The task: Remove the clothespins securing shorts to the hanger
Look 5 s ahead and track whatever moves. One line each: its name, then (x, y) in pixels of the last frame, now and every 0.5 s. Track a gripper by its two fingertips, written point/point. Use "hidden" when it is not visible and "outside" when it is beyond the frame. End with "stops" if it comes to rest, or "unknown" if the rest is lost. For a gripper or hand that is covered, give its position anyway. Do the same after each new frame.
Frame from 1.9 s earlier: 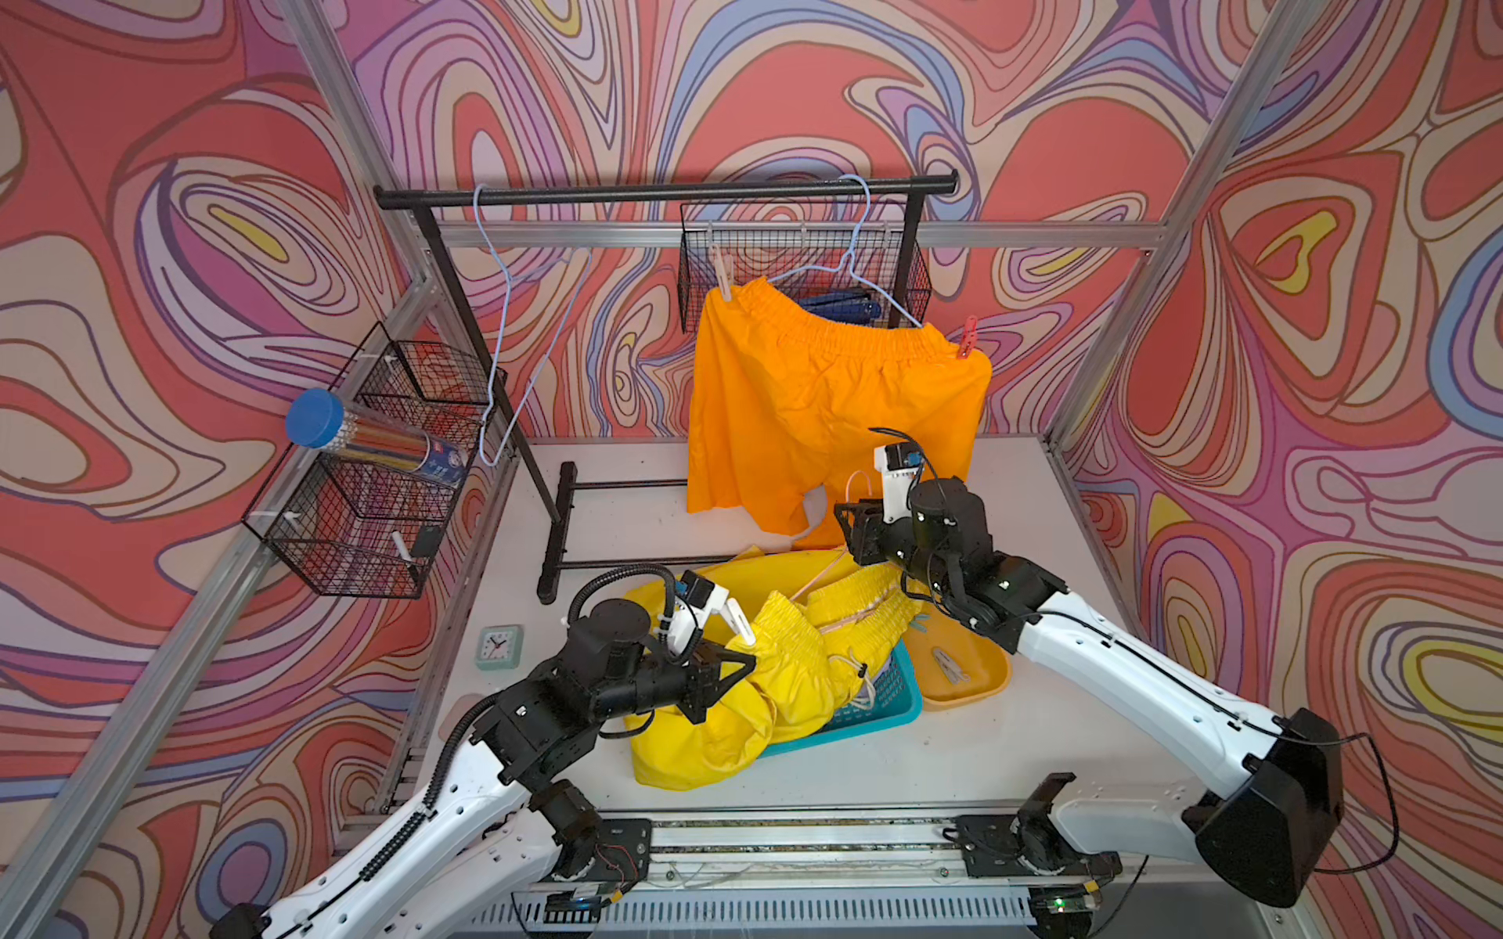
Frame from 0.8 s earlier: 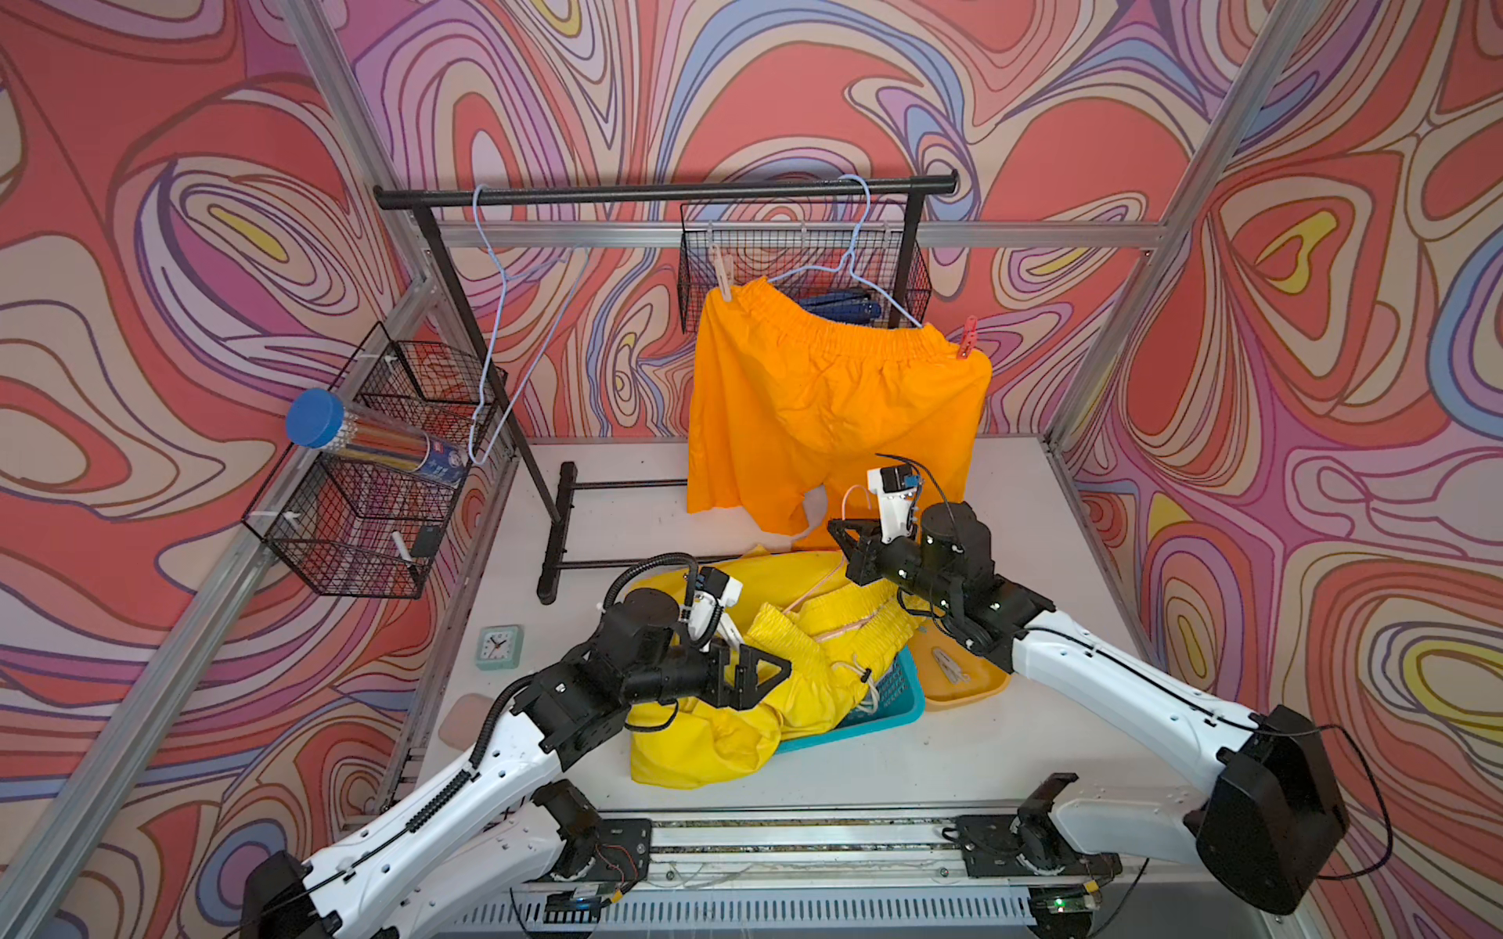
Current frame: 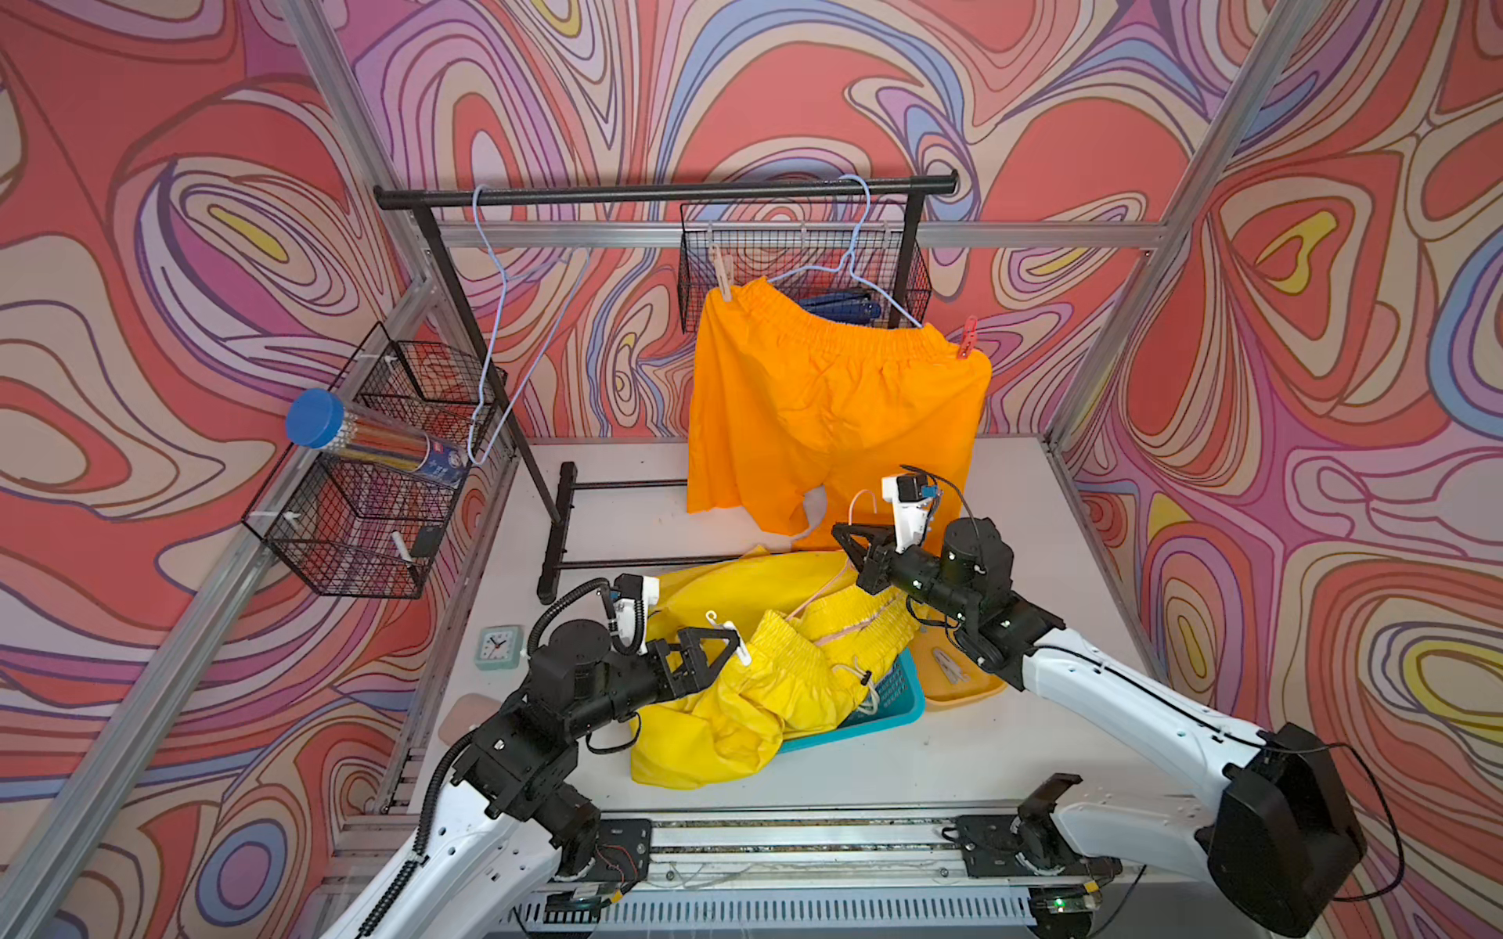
pink wire hanger: (834, 596) (833, 598) (832, 601) (816, 597) (790, 609) (780, 617) stops
white clothespin: (742, 650) (740, 652) (738, 655) (709, 631) (683, 643) (685, 653) (733, 638) (807, 610) (881, 582) (918, 578) (930, 591)
robot's left gripper: (701, 648)/(737, 637) (718, 631)/(741, 619) (729, 628)/(736, 625) (702, 598)/(709, 597) (667, 613)/(675, 612) (673, 621)/(681, 621) (691, 621)/(699, 620) (761, 605)/(770, 606) (874, 559)/(883, 561) (957, 550)/(966, 553) (962, 567)/(992, 574)
robot's right gripper: (834, 529)/(835, 528) (831, 532)/(833, 531) (826, 534)/(827, 533) (817, 532)/(818, 531) (771, 540)/(772, 539) (746, 570)/(749, 569) (766, 563)/(781, 560) (831, 543)/(860, 541) (929, 524)/(981, 532) (995, 535)/(1051, 551) (1010, 535)/(1066, 554)

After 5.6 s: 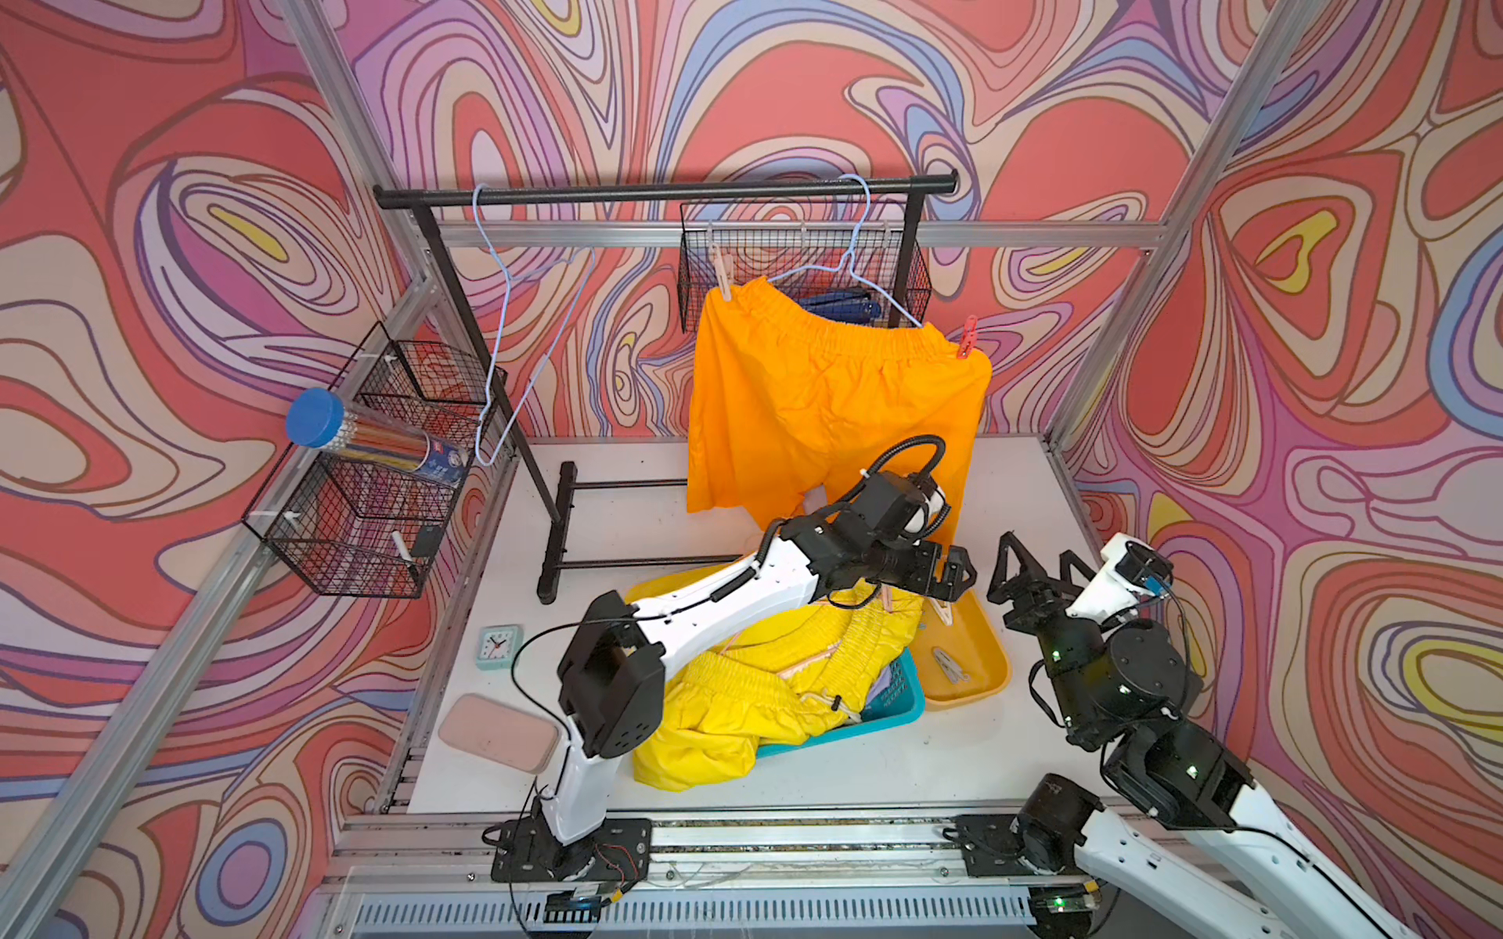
robot's left gripper: (917, 565)/(975, 579) (826, 560)/(893, 573) (709, 576)/(775, 570) (720, 601)/(770, 588) (747, 599)/(780, 583) (784, 580)/(792, 574) (798, 574)/(800, 573) (794, 562)/(795, 562) (788, 569)/(789, 570) (789, 583)/(790, 585) (796, 599)/(797, 602)
robot's right gripper: (1004, 536)/(1060, 553) (969, 536)/(1028, 549) (955, 537)/(1012, 549) (946, 534)/(1001, 544) (925, 536)/(980, 545) (924, 536)/(978, 545) (912, 533)/(967, 539) (893, 531)/(948, 536) (883, 529)/(938, 537) (876, 523)/(931, 536) (856, 539)/(910, 558)

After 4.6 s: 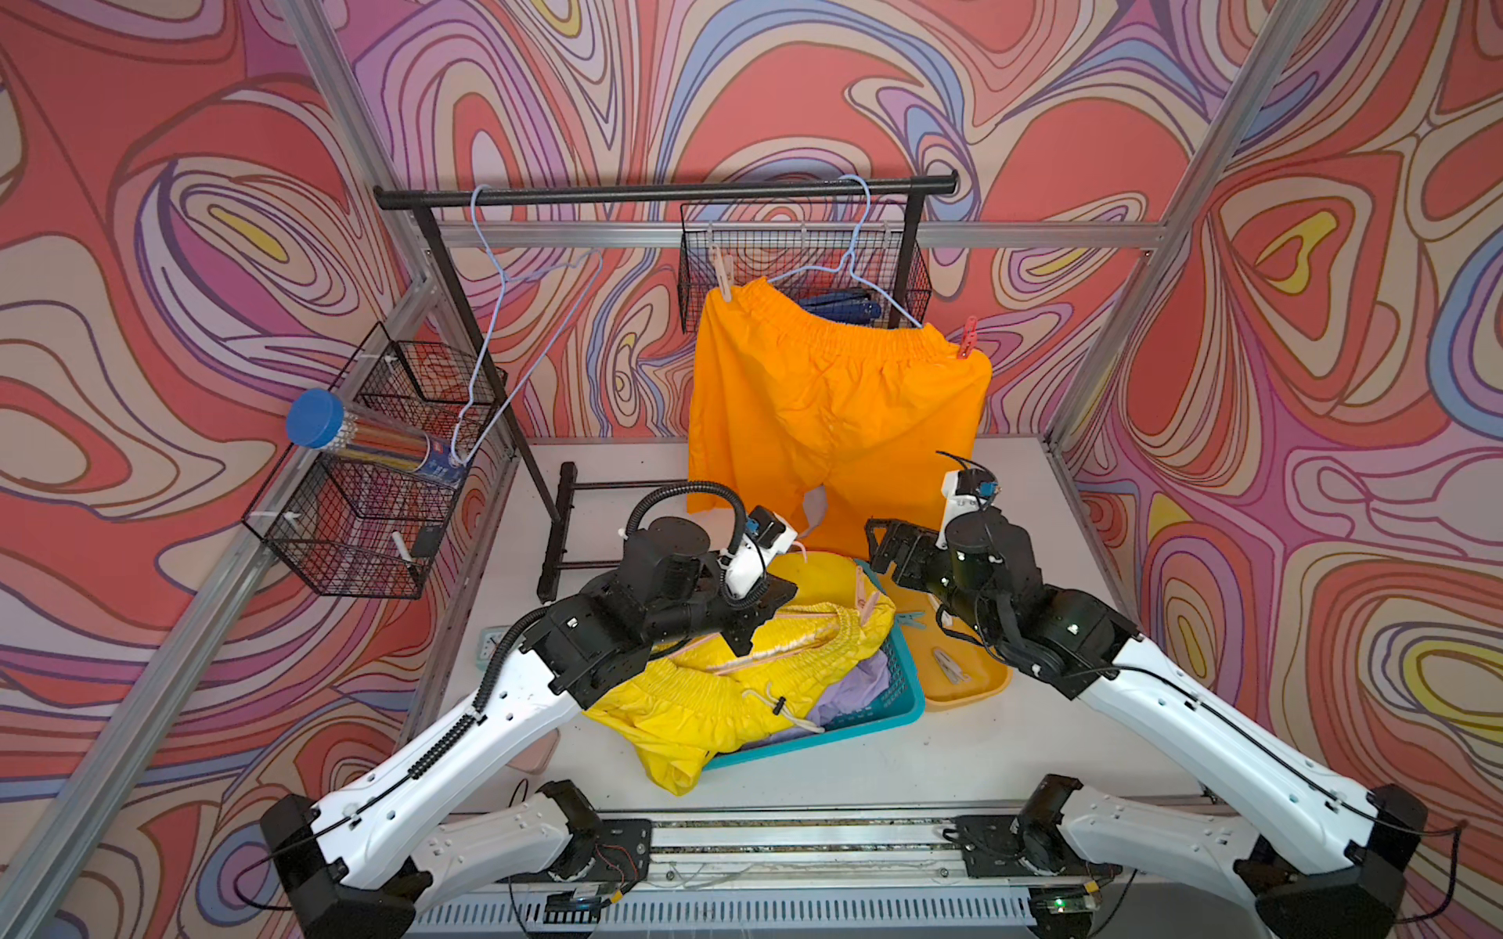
robot's left gripper: (794, 590)/(796, 592) (795, 598)/(796, 600) (805, 613)/(806, 615) stops
robot's right gripper: (868, 524)/(923, 538) (860, 545)/(914, 565) (855, 556)/(903, 581) (841, 568)/(880, 597) (825, 579)/(866, 606) (807, 588)/(850, 605) (819, 599)/(848, 608) (825, 600)/(843, 606) (825, 599)/(837, 603) (836, 593)/(846, 596) (850, 589)/(858, 592)

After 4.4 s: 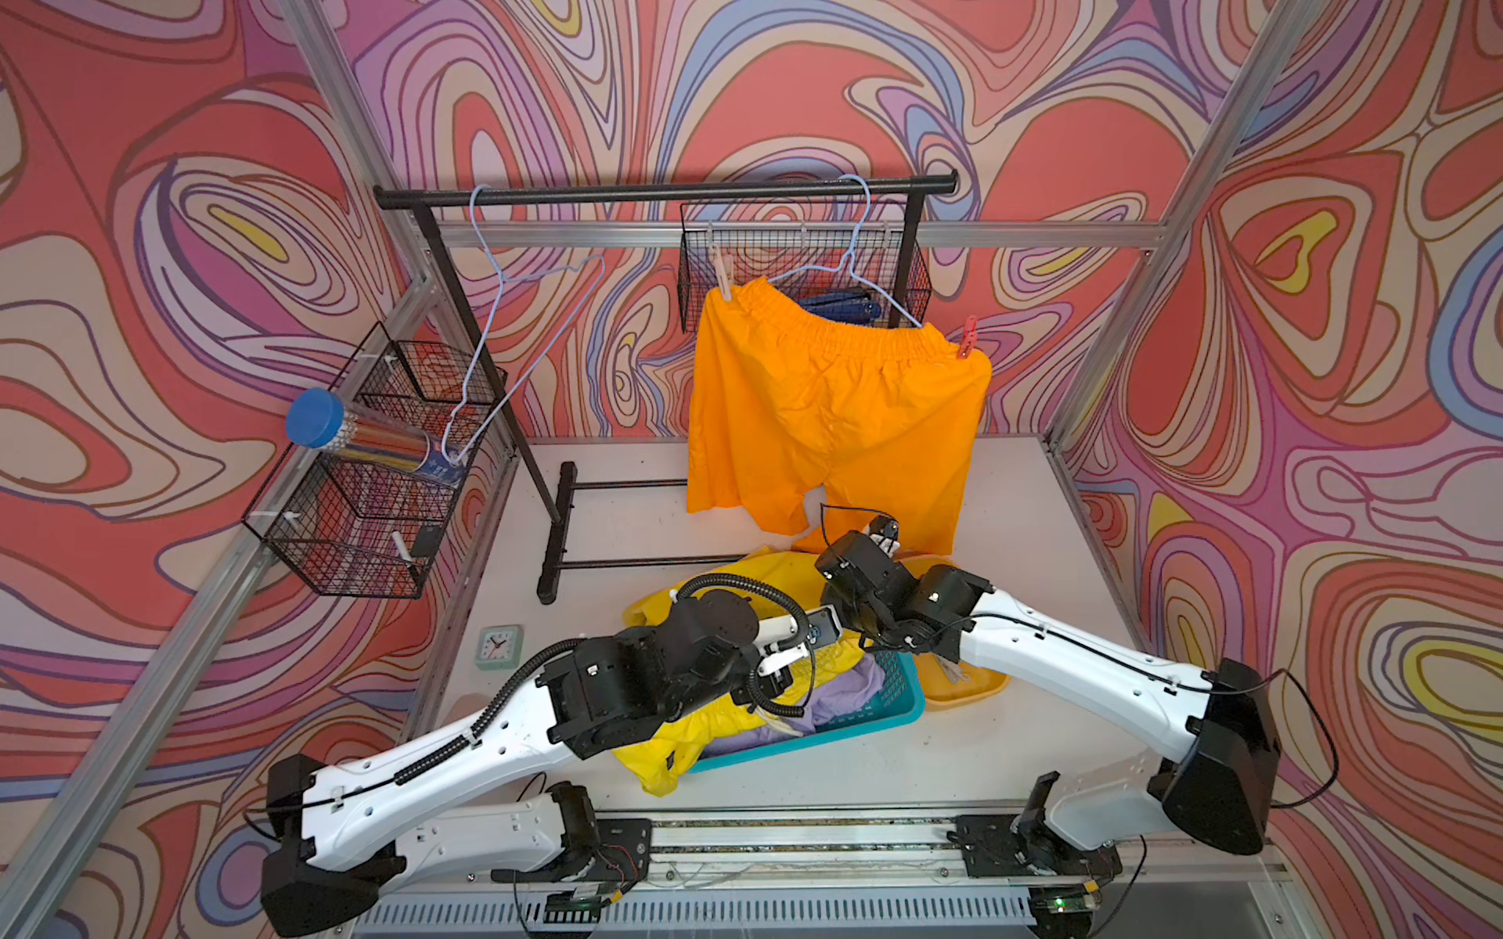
robot's left gripper: (795, 626)/(796, 628) (798, 623)/(799, 625) (803, 619)/(803, 621) (796, 619)/(797, 622) (826, 630)/(826, 632) stops
robot's right gripper: (834, 594)/(844, 598) (845, 590)/(854, 593) (856, 585)/(867, 590) (847, 579)/(878, 591) (837, 566)/(879, 582) (837, 580)/(874, 603) (827, 569)/(857, 593) (827, 576)/(852, 596) (831, 573)/(846, 584) (839, 569)/(850, 578) (912, 566)/(922, 574)

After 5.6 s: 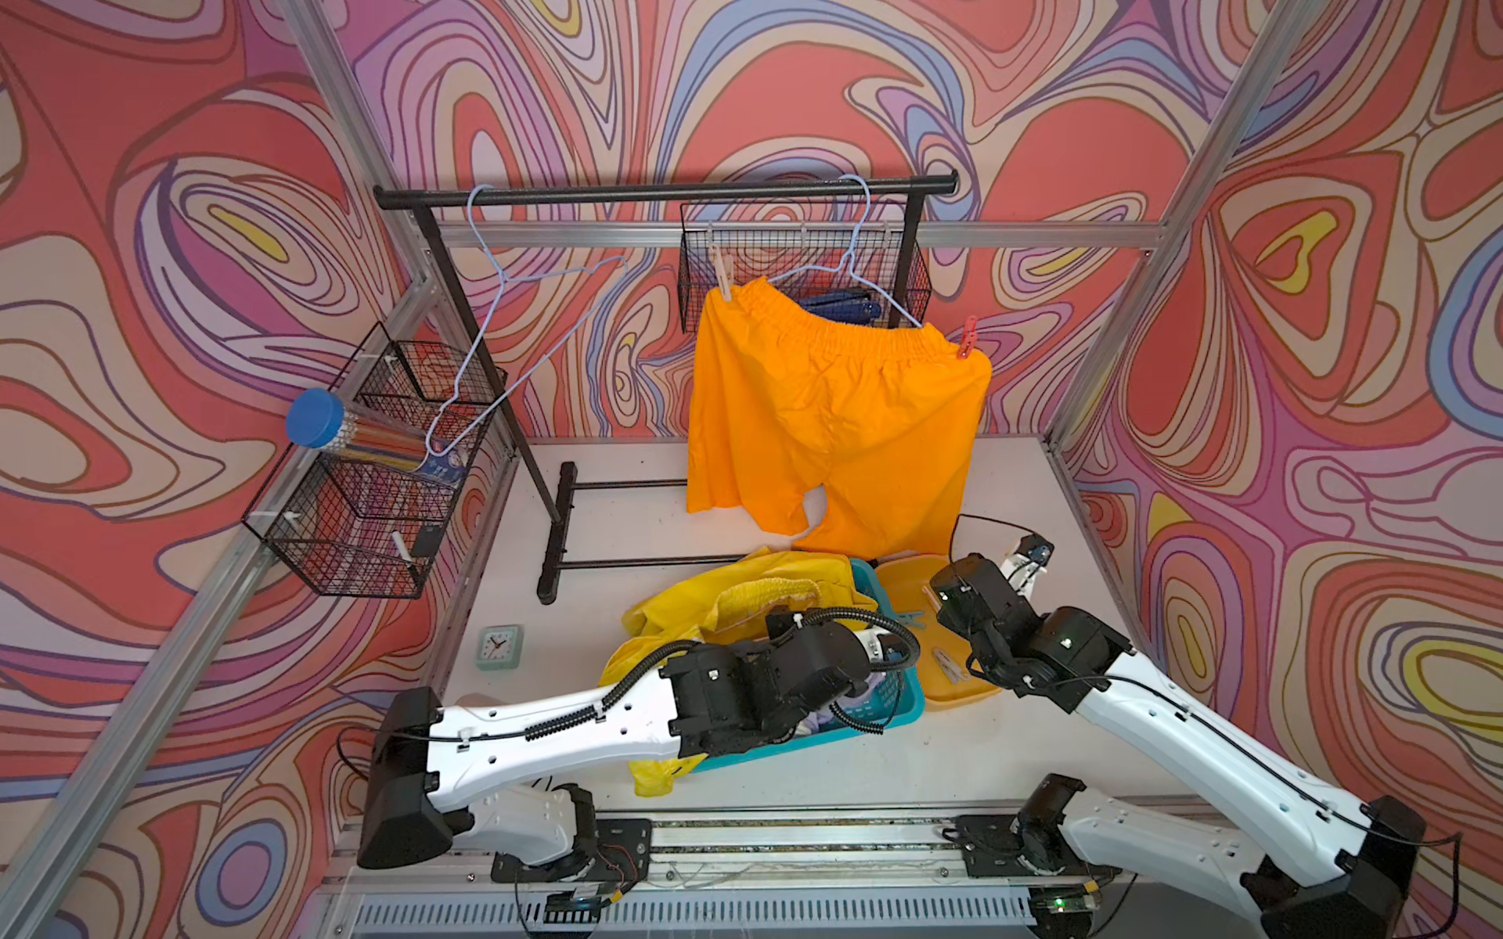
pink wire hanger: (780, 639) (770, 627) (759, 615) (749, 609) (741, 614) (737, 620) (736, 621) (732, 624) (732, 619) (747, 599) (767, 555)
robot's left gripper: (827, 610)/(827, 613) (802, 589)/(803, 592) (770, 582)/(771, 584) (768, 587)/(770, 589) (762, 587)/(763, 589) (757, 588)/(759, 590) (755, 590)/(757, 592) (751, 584)/(753, 586) (748, 580)/(750, 582) (765, 552)/(767, 554) (804, 504)/(806, 505)
robot's right gripper: (966, 591)/(983, 601) (943, 590)/(972, 603) (910, 573)/(943, 584) (823, 557)/(850, 560) (785, 584)/(813, 580) (795, 598)/(821, 594) (822, 591)/(824, 591) (842, 591)/(844, 591) (829, 594)/(851, 594) (830, 598)/(861, 598) (824, 606)/(858, 604)

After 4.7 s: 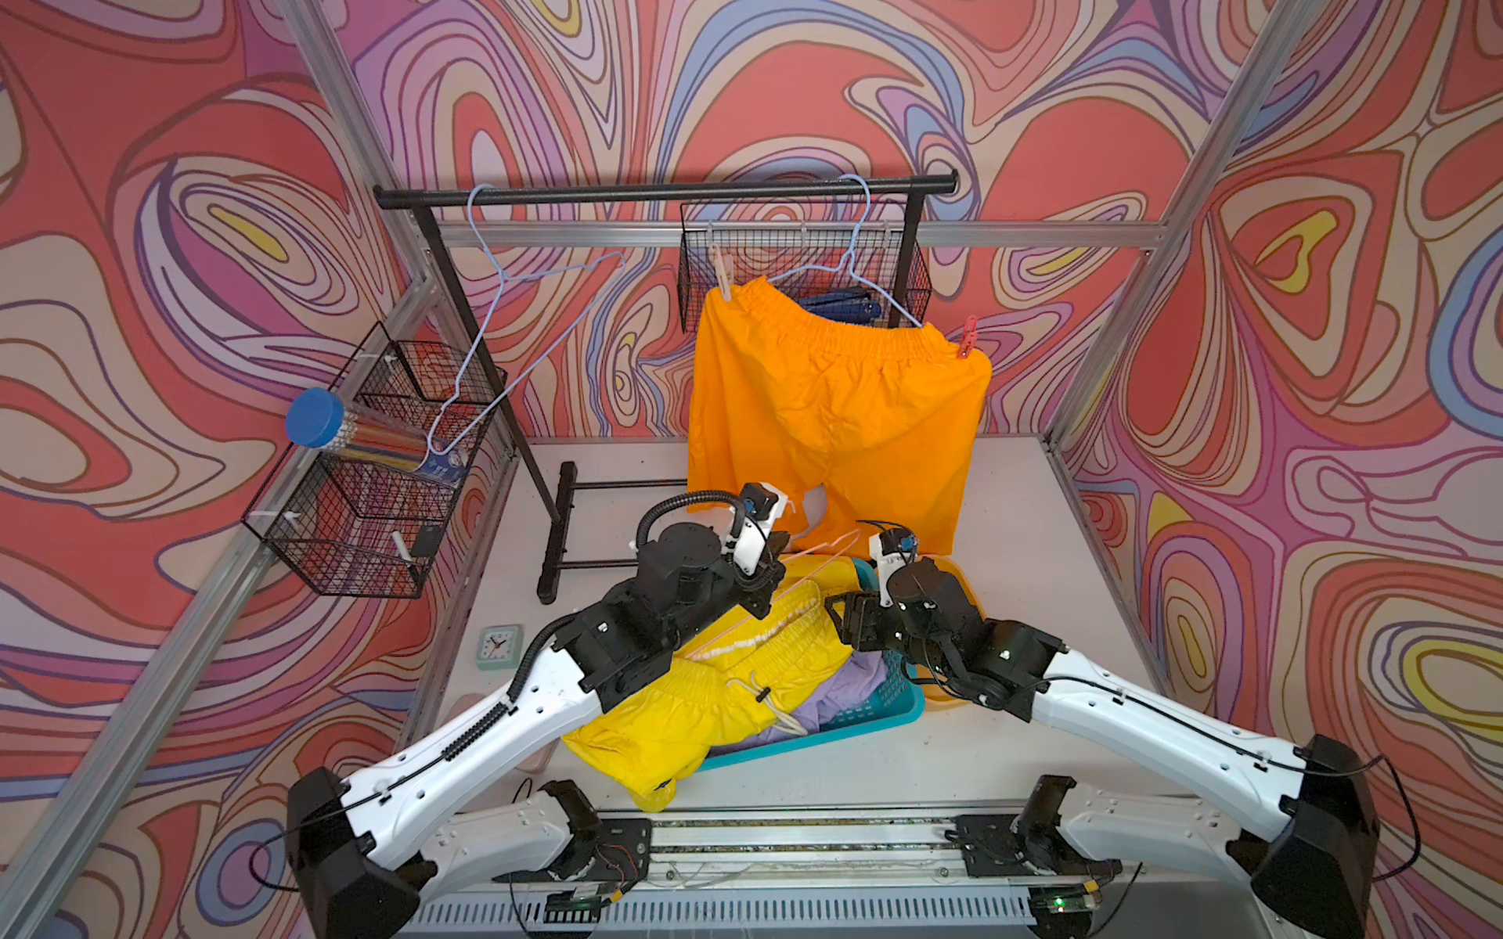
pink wire hanger: (761, 582) (771, 537) (785, 496) (795, 483) (799, 474) (793, 474) (785, 474) (775, 471) stops
robot's left gripper: (786, 535)/(788, 537) (807, 489)/(809, 490) (785, 445)/(787, 445) (801, 436)/(804, 436) (787, 433)/(790, 433) (782, 435)/(785, 434) (770, 436)/(773, 435) (760, 436)/(763, 436) stops
robot's right gripper: (827, 602)/(860, 600) (823, 601)/(857, 600) (814, 582)/(837, 576) (784, 595)/(800, 589) (771, 605)/(784, 599) (761, 602)/(772, 597) (778, 602)/(789, 598) (798, 610)/(810, 605) (783, 632)/(797, 628) (773, 640)/(782, 633) (747, 641)/(758, 632)

